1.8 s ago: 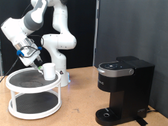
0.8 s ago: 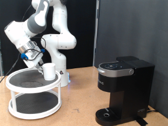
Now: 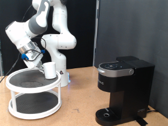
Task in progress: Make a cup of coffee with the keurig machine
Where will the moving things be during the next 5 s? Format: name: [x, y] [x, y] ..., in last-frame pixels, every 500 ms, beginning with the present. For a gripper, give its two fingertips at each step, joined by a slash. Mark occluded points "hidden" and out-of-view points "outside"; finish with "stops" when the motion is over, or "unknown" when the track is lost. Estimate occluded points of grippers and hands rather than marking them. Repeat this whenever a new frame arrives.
white mug: [49, 70] [51, 65] [53, 61] [61, 63] [71, 68] [75, 71] [75, 79] [77, 88] [80, 94] [85, 98] [91, 100]
gripper: [42, 69]/[42, 69] [44, 64]/[44, 64] [45, 61]/[45, 61] [54, 62]/[54, 62] [64, 66]/[64, 66] [67, 68]/[67, 69] [68, 76]/[68, 76] [70, 85]/[70, 85] [72, 90]/[72, 90] [77, 95]/[77, 95] [83, 97]/[83, 97]

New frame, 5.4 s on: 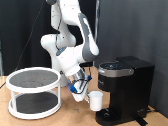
white mug: [96, 101] [98, 101] [99, 103] [101, 104] [103, 104] [103, 105] [103, 107] stops
gripper: [88, 98]/[88, 98] [91, 98]/[91, 98] [92, 100]/[92, 100] [94, 101]/[94, 101] [95, 101]/[95, 101] [95, 101]/[95, 101] [96, 100]/[95, 103] [96, 98]/[94, 105] [92, 95]/[90, 103] [89, 93]/[87, 101] [90, 92]/[88, 100]

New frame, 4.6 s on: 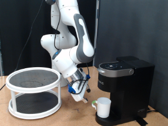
gripper: [89, 93]/[87, 101] [91, 92]/[89, 100] [92, 92]/[90, 100] [94, 94]/[92, 102] [94, 94]/[91, 102] [89, 94]/[86, 102] [89, 94]/[87, 102] [91, 93]/[89, 102] [94, 93]/[92, 101] [95, 92]/[93, 100] [95, 92]/[94, 100]

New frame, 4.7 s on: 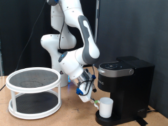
gripper: [95, 92]/[94, 100] [95, 92]/[94, 100] [95, 92]/[93, 101] [89, 91]/[88, 99] [93, 84]/[93, 92] [94, 74]/[95, 80] [95, 69]/[97, 75] [97, 58]/[101, 63] [99, 46]/[103, 48] [99, 37]/[103, 39] [103, 31]/[107, 30]

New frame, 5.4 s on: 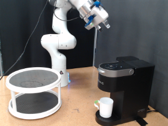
gripper: [102, 31]/[108, 28] [102, 31]/[109, 28] [103, 30]/[111, 29] [105, 31]/[113, 31] [108, 38]/[117, 39] [110, 43]/[120, 44] [110, 47]/[116, 48] [111, 50]/[112, 50] [109, 53]/[109, 53] [109, 58]/[109, 58] [110, 61]/[110, 61]

